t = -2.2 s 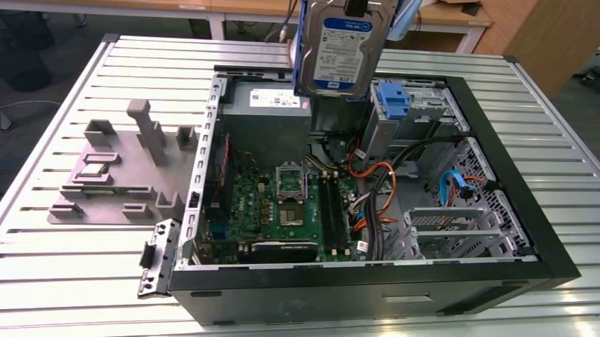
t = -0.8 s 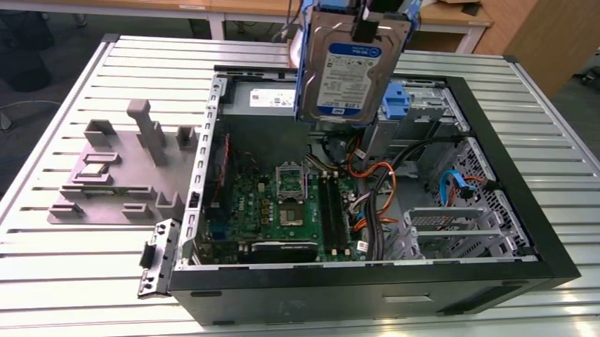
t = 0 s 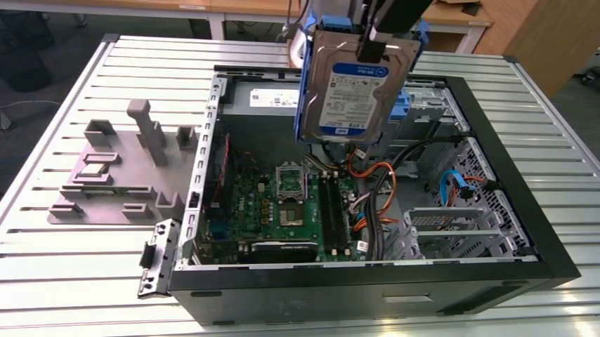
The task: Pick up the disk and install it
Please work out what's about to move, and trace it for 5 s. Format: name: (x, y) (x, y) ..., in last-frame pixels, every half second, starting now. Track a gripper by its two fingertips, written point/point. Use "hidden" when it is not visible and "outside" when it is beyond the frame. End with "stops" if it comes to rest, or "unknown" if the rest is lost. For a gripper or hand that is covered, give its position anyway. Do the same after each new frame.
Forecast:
hard disk in blue caddy: (356, 81) (361, 94) (365, 107) (368, 115) (369, 117) (371, 124) (374, 131) (378, 137) (390, 138) (405, 141) (416, 147)
gripper: (362, 46)/(365, 59) (366, 58)/(370, 73) (370, 71)/(374, 87) (373, 82)/(377, 100) (373, 82)/(378, 99) (376, 88)/(381, 107) (380, 98)/(385, 118) (382, 101)/(387, 121) (395, 102)/(402, 122) (414, 105)/(422, 125) (425, 112)/(433, 133)

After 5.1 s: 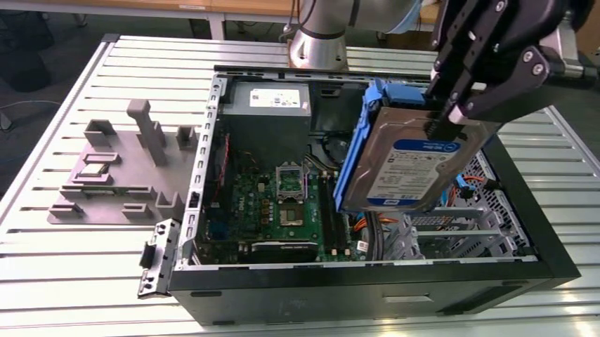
hard disk in blue caddy: (418, 148) (432, 150) (447, 153) (463, 155) (479, 157) (488, 159) (488, 160) (488, 161) (488, 162) (490, 167) (491, 172)
gripper: (427, 113)/(435, 134) (442, 116)/(451, 137) (461, 118)/(471, 139) (484, 119)/(496, 140) (507, 120)/(520, 141) (512, 122)/(526, 142) (513, 123)/(528, 144) (512, 124)/(526, 145) (512, 125)/(525, 145) (515, 130)/(528, 151) (518, 135)/(531, 156)

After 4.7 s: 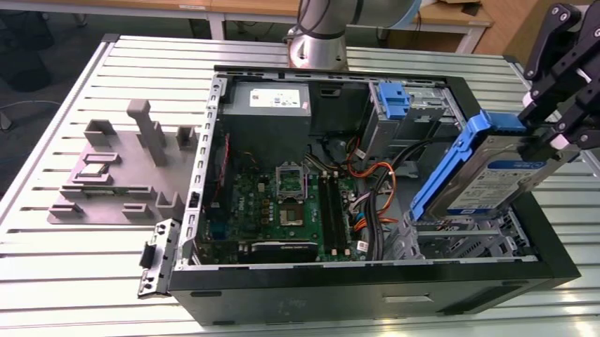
hard disk in blue caddy: (490, 169) (491, 173) (491, 176) (489, 178) (487, 180) (486, 181) (484, 183) (481, 187) (478, 191) (475, 196) (472, 200)
gripper: (515, 133)/(529, 153) (518, 136)/(531, 157) (516, 139)/(529, 160) (515, 141)/(527, 162) (513, 143)/(525, 163) (512, 145)/(524, 165) (509, 147)/(521, 168) (504, 153)/(516, 173) (499, 159)/(510, 179) (495, 165)/(505, 185) (491, 171)/(501, 191)

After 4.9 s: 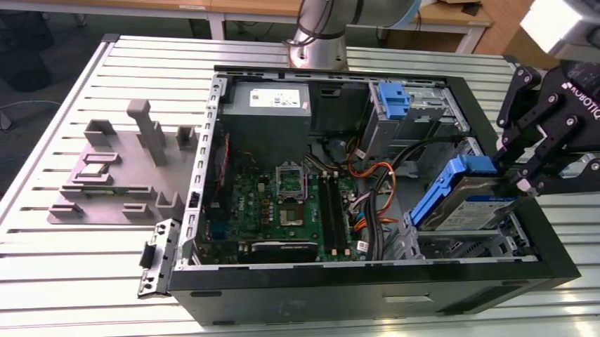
hard disk in blue caddy: (472, 199) (472, 200) (453, 225) (443, 237) stops
gripper: (492, 170)/(502, 190) (491, 171)/(501, 191) (491, 171)/(501, 192) (488, 169)/(501, 195) (481, 173)/(493, 199) (476, 177)/(488, 202) stops

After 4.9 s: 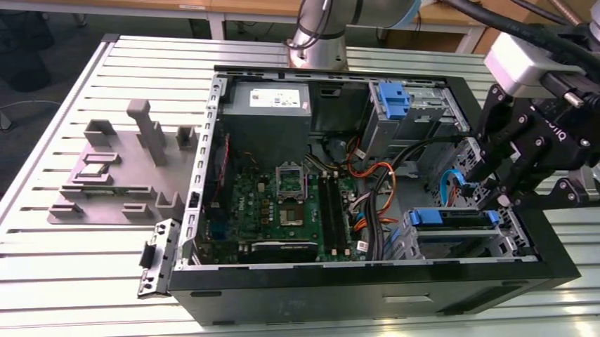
gripper: (474, 179)/(487, 204) (477, 176)/(490, 201) (482, 173)/(495, 198) (477, 172)/(489, 196) (472, 175)/(484, 198) (468, 178)/(479, 201) (465, 181)/(476, 204) (465, 181)/(476, 204) (465, 181)/(476, 204) (465, 183)/(475, 202) (468, 190)/(471, 196)

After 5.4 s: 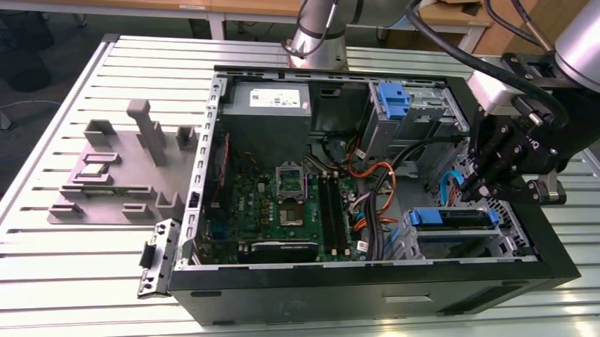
gripper: (469, 191)/(471, 195) (469, 191)/(471, 195) (468, 191)/(470, 195) (466, 192)/(468, 197) (467, 196)/(469, 200) (467, 197)/(469, 202) (467, 198)/(469, 202) (465, 199)/(467, 203) (464, 201)/(466, 205) stops

